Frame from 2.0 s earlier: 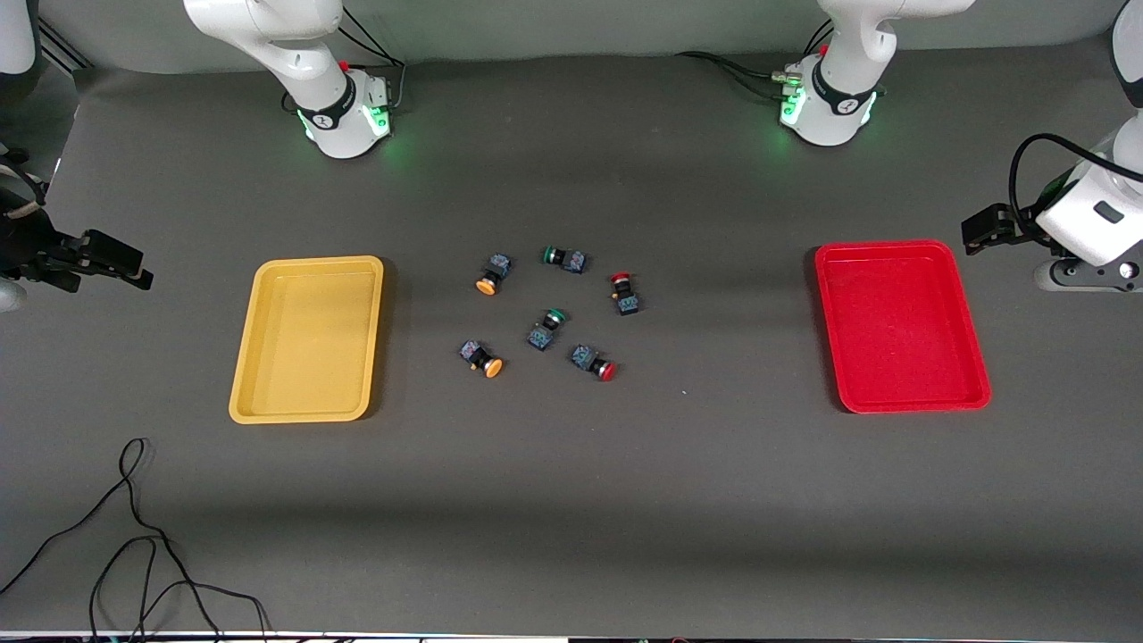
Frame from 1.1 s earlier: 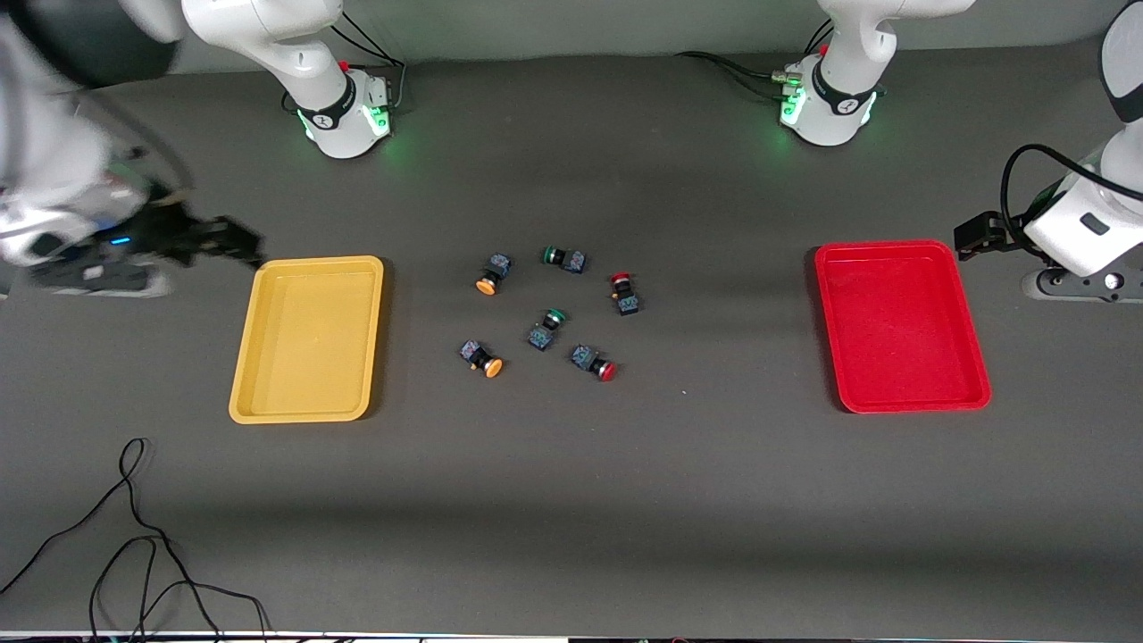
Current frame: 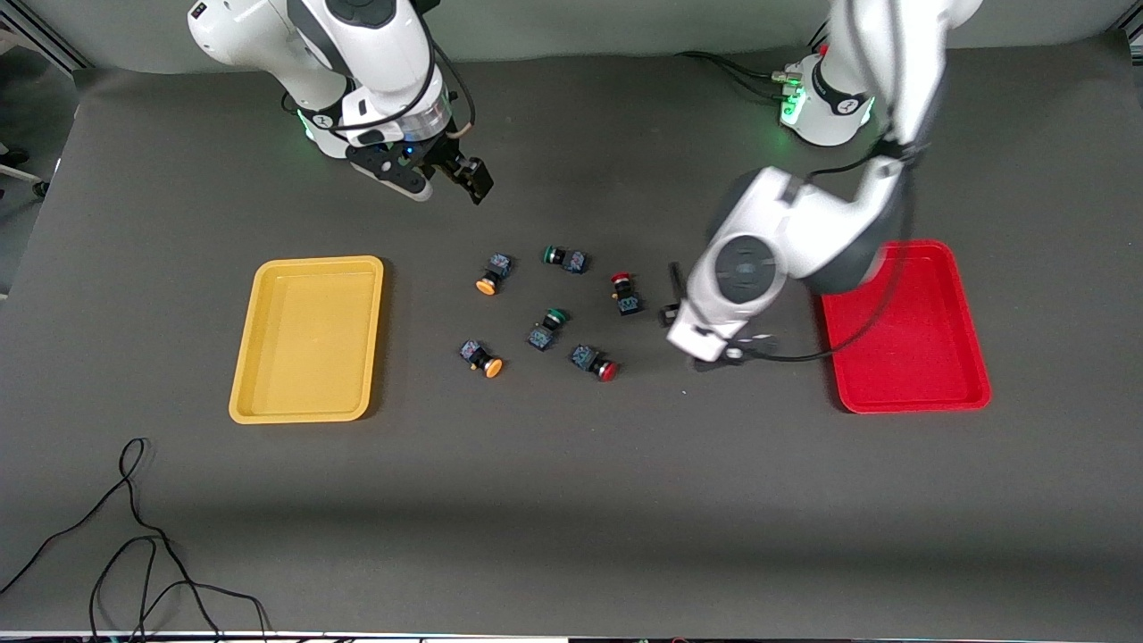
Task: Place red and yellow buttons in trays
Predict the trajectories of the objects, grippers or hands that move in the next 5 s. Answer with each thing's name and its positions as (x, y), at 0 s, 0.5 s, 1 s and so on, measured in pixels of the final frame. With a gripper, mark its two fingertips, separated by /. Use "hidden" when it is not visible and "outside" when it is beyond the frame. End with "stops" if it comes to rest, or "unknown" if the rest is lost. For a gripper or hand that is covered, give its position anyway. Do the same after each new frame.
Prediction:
yellow push button: (493, 273) (493, 273) (493, 273) (493, 273) (484, 272) (425, 282) (272, 321) (260, 340) (274, 351) stops
red push button: (623, 293) hidden hidden hidden hidden (841, 290) (862, 288) hidden hidden (864, 289) (864, 289)
robot's left gripper: (682, 319)/(732, 305) (613, 322)/(654, 304) (611, 311)/(641, 298) (635, 313)/(653, 304) (784, 297)/(806, 290) (844, 299)/(866, 296) (864, 294)/(886, 291) (832, 299)/(881, 290) (687, 348)/(730, 320) (608, 397)/(635, 356) (585, 389)/(610, 350)
robot's right gripper: (432, 177)/(477, 200) (449, 227)/(486, 249) (465, 258)/(498, 280) (471, 269)/(500, 288) (486, 280)/(498, 288) (426, 281)/(442, 289) (250, 331)/(269, 332) (259, 350)/(275, 346) (256, 365)/(285, 358) (267, 364)/(314, 360) (393, 328)/(440, 343)

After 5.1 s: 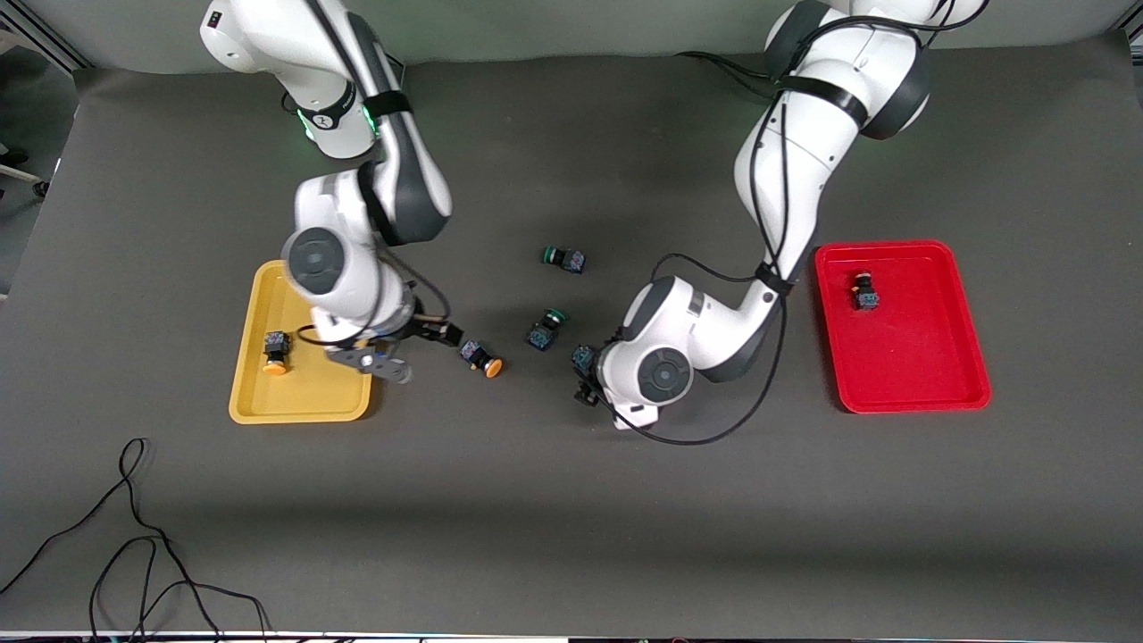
yellow push button: (480, 359) (480, 359) (480, 359) (480, 359) (480, 358) (479, 356) (415, 351) (342, 345) stops
red push button: (593, 363) (596, 363) (713, 338) (851, 304) (914, 300) (913, 306) stops
robot's left gripper: (583, 384)/(607, 346) (590, 371)/(602, 354) (695, 344)/(716, 332) (859, 298)/(885, 295) (927, 302)/(951, 301) (907, 310)/(930, 311) (920, 301)/(974, 301) (935, 238)/(1004, 235) (947, 238)/(1023, 239) (962, 250)/(1037, 251) (971, 249)/(1048, 253)
robot's right gripper: (404, 327)/(451, 341) (415, 338)/(464, 327) (433, 366)/(474, 334) (467, 374)/(503, 345) (472, 372)/(493, 356) (478, 366)/(491, 356) (415, 346)/(431, 340) (309, 350)/(325, 347) (322, 352)/(338, 350) (292, 358)/(337, 352) (260, 351)/(314, 346)

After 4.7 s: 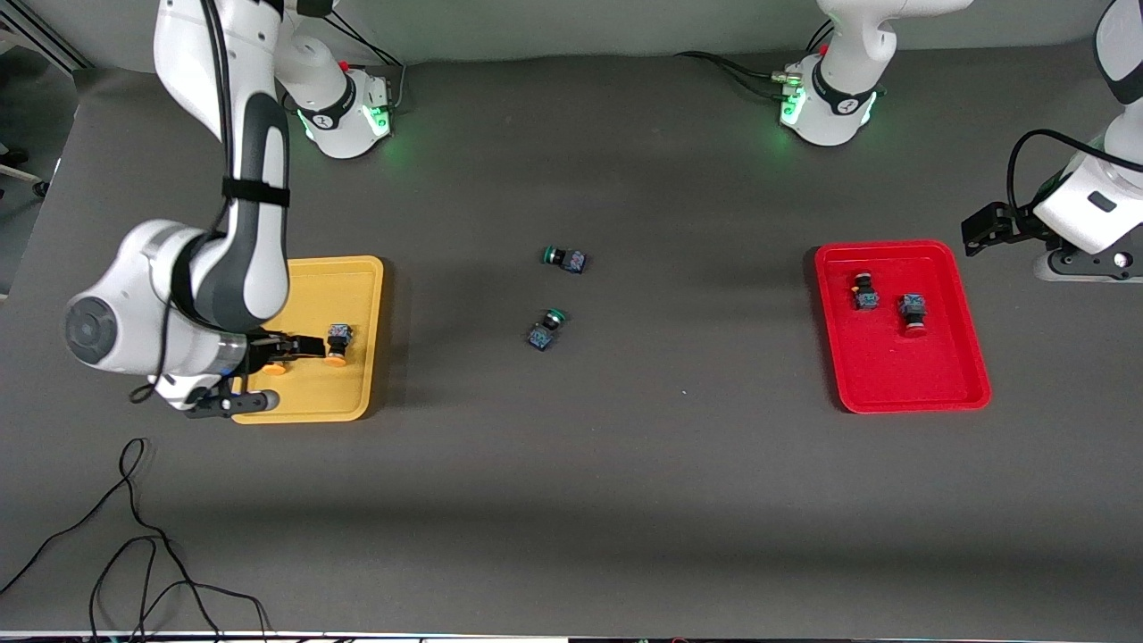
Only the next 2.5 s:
robot's right gripper: (273, 358)/(321, 352) (250, 341)/(308, 339) (194, 311)/(255, 314) (133, 290)/(193, 295) (107, 273)/(167, 279) (91, 272)/(154, 272)

